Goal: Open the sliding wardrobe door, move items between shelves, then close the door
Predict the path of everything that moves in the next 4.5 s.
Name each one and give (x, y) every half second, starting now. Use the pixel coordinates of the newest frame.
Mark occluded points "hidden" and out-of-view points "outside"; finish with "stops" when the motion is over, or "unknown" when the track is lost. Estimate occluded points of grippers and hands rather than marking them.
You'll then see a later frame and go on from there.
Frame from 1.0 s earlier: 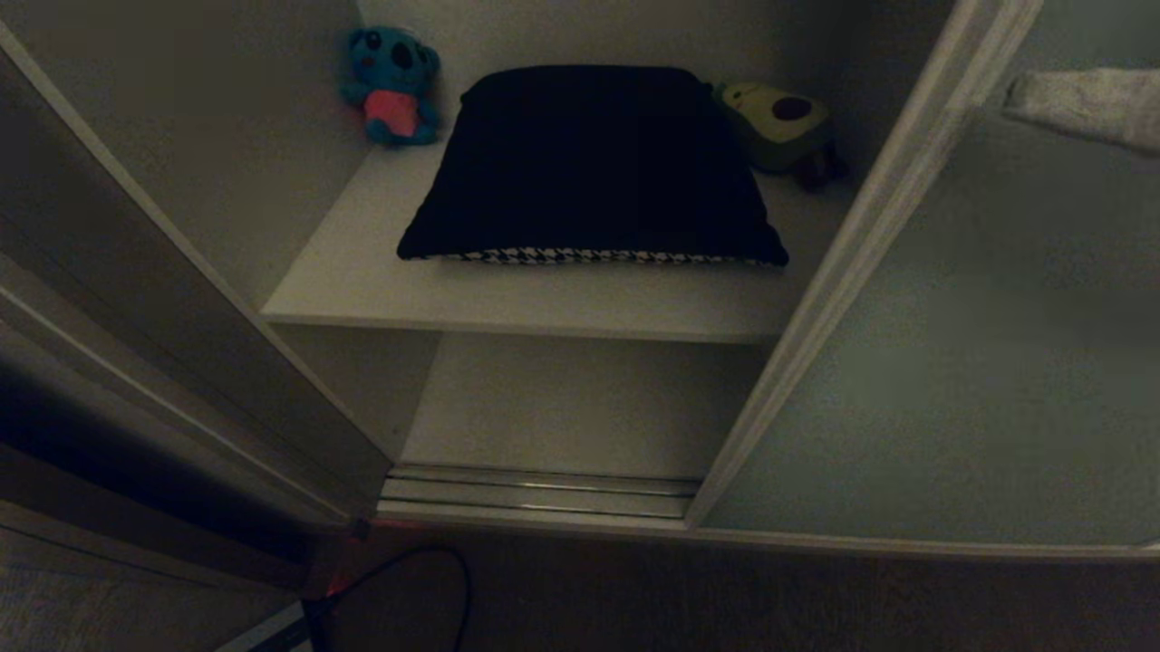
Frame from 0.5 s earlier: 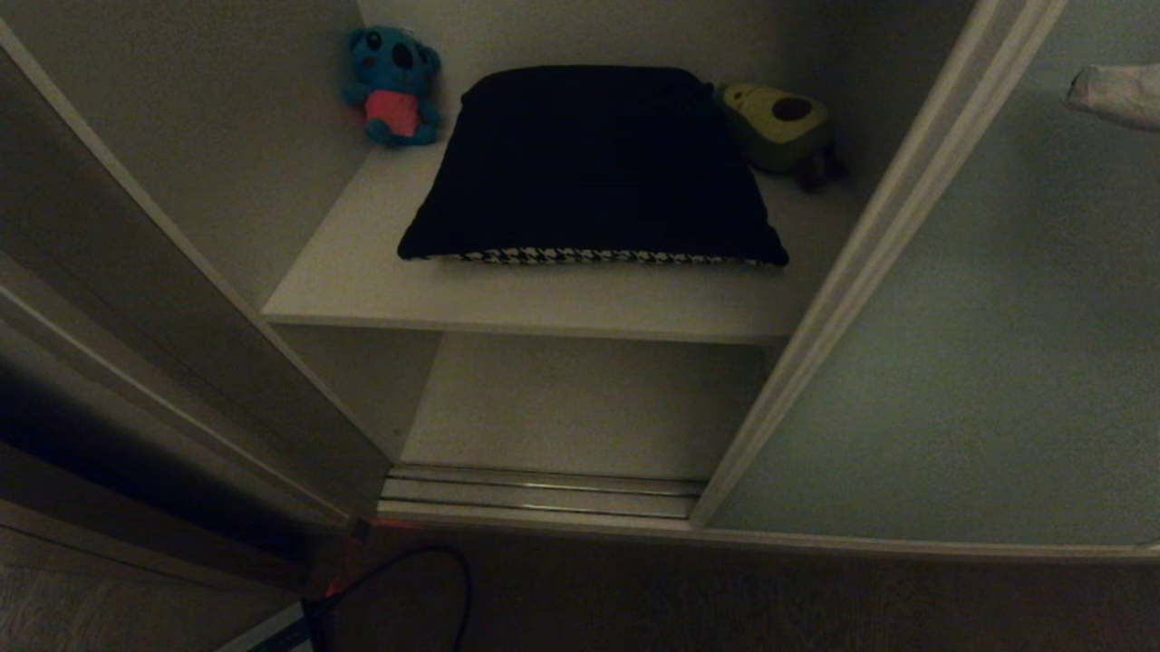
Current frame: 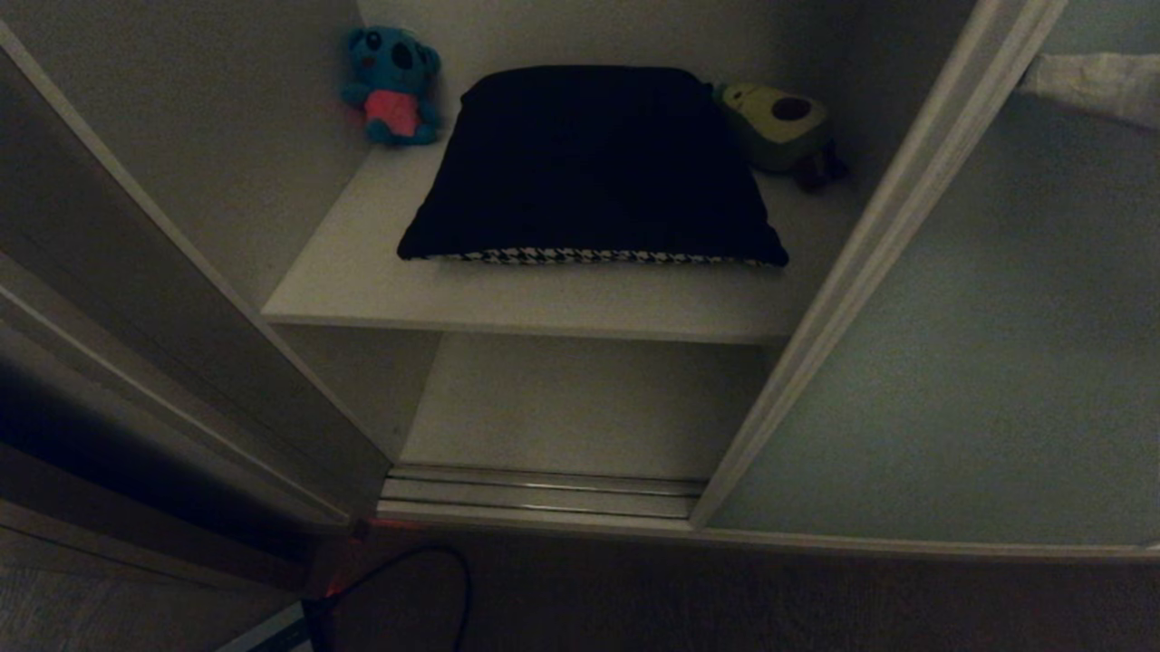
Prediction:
frosted glass sliding wardrobe door: (991, 319) (968, 305) (899, 277) (805, 257) (731, 249) (657, 240) (600, 233) stops
robot's right gripper: (1113, 75) (1004, 97) (766, 138) (950, 241) outside outside stops

